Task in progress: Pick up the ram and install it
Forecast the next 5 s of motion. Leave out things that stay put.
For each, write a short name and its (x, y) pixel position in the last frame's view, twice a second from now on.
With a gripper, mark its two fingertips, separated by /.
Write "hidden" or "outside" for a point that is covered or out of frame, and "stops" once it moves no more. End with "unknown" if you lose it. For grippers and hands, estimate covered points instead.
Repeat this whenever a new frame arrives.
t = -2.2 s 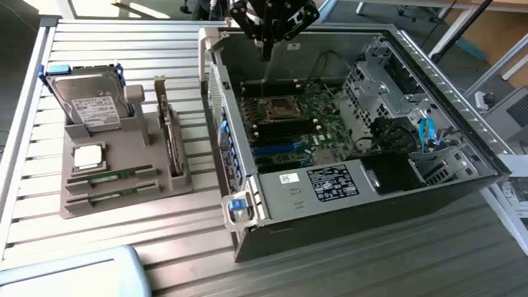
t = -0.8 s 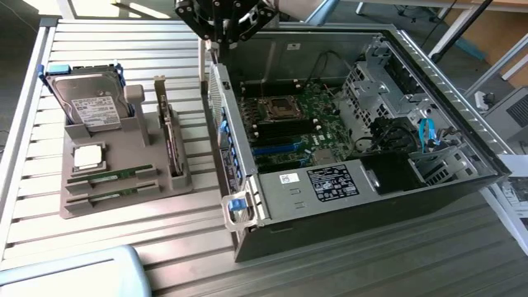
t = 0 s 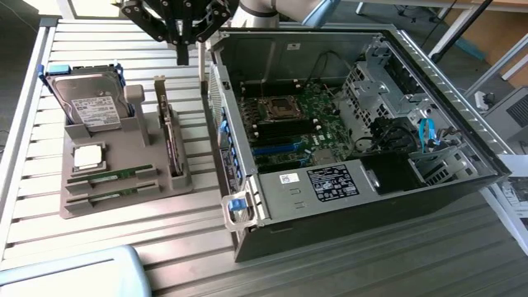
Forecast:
black robot gripper: (180, 65)/(186, 65) (165, 66)/(171, 66) (146, 67)/(152, 67) (126, 68)/(133, 68) (113, 69)/(121, 69) (105, 73)/(113, 72) (105, 85)/(112, 84) (104, 97)/(112, 96) (104, 108)/(112, 107) (103, 117)/(111, 116) (103, 118)/(111, 117)

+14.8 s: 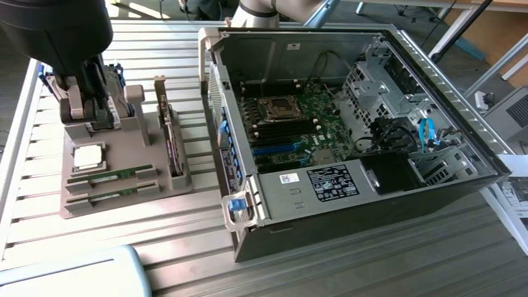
black robot gripper: (103, 129)/(103, 123) (103, 132)/(103, 120) (103, 135)/(102, 118) (103, 139)/(102, 116) (105, 143)/(103, 120) (107, 147)/(105, 125) (109, 152)/(106, 130) (111, 156)/(108, 134) (112, 160)/(110, 138) (114, 163)/(111, 142) (115, 166)/(112, 145)

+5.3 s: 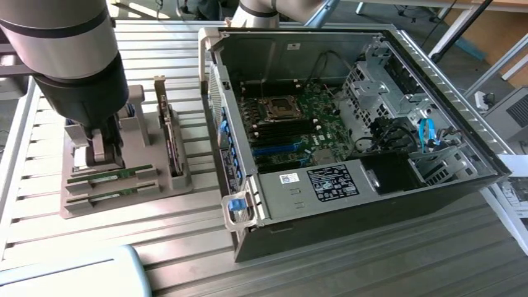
black robot gripper: (116, 168)/(113, 147) (114, 171)/(112, 149) (112, 173)/(110, 152) (111, 176)/(109, 155) (111, 180)/(109, 159) (111, 183)/(110, 163) (111, 186)/(110, 167) (111, 190)/(110, 171) (112, 193)/(110, 174) (113, 197)/(111, 178) (113, 201)/(111, 182)

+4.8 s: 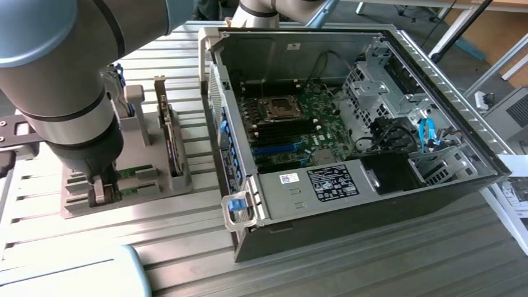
black robot gripper: (113, 200)/(111, 181) (114, 203)/(111, 184) (114, 206)/(112, 187) (115, 207)/(112, 189) (115, 205)/(113, 190) stops

